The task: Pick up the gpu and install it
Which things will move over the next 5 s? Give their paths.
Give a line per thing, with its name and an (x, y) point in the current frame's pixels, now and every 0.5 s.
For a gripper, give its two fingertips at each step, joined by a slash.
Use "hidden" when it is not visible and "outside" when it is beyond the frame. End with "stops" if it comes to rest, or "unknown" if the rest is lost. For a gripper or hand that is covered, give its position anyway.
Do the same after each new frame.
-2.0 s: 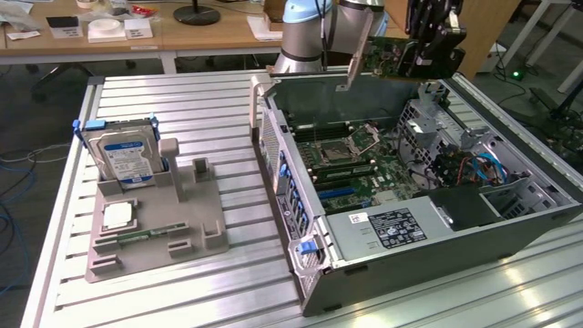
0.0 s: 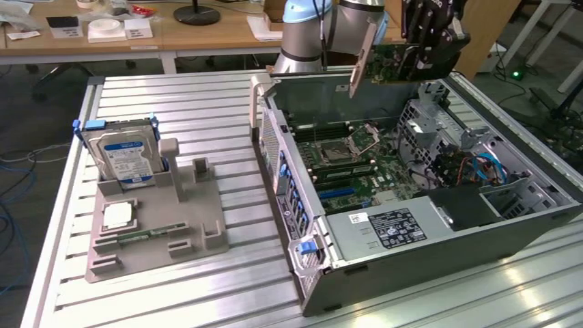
graphics card: (406, 62) (406, 63) (405, 65) (404, 67) (403, 69) (402, 71) (401, 73) (400, 76) (400, 78) stops
gripper: (407, 71)/(413, 78) (406, 74)/(411, 81) (405, 74)/(411, 81) (405, 75)/(411, 82) (405, 77)/(411, 84) (404, 79)/(411, 86) (403, 82)/(409, 89) (403, 83)/(409, 90) (403, 86)/(409, 93) (402, 90)/(407, 97) (401, 92)/(407, 99)

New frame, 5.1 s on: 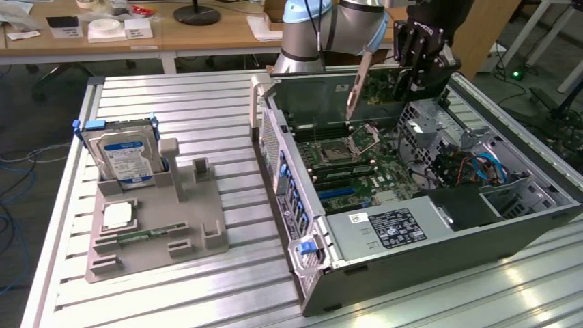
graphics card: (399, 83) (398, 85) (398, 86) (398, 87) (398, 88) (398, 89) (397, 91) (397, 92) stops

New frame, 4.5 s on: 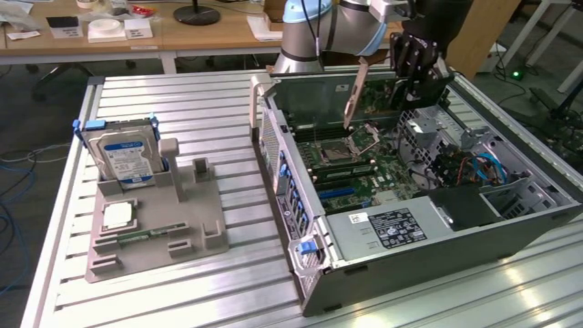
graphics card: (397, 94) (396, 95) (395, 97) (393, 99) (391, 101) (389, 103) (387, 105) (384, 107) (383, 109) (382, 112) (381, 114)
gripper: (397, 102)/(403, 109) (397, 103)/(402, 110) (396, 105)/(401, 112) (395, 106)/(400, 113) (392, 107)/(397, 114) (391, 109)/(396, 116) (388, 112)/(394, 119) (385, 113)/(390, 120) (384, 117)/(389, 124) stops

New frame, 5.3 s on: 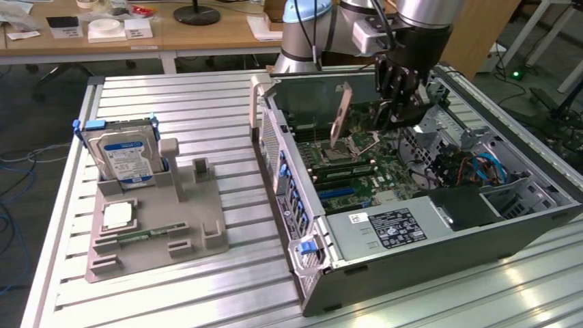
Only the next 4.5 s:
graphics card: (381, 116) (380, 118) (379, 121) (378, 125) (376, 128) (375, 130) (373, 132) (372, 134) (370, 136) (367, 138)
gripper: (383, 121)/(388, 128) (382, 123)/(387, 130) (381, 126)/(386, 133) (380, 129)/(385, 136) (379, 132)/(384, 139) (378, 135)/(383, 143) (377, 137)/(382, 144) (376, 139)/(381, 146) (374, 142)/(379, 150) (372, 144)/(376, 152)

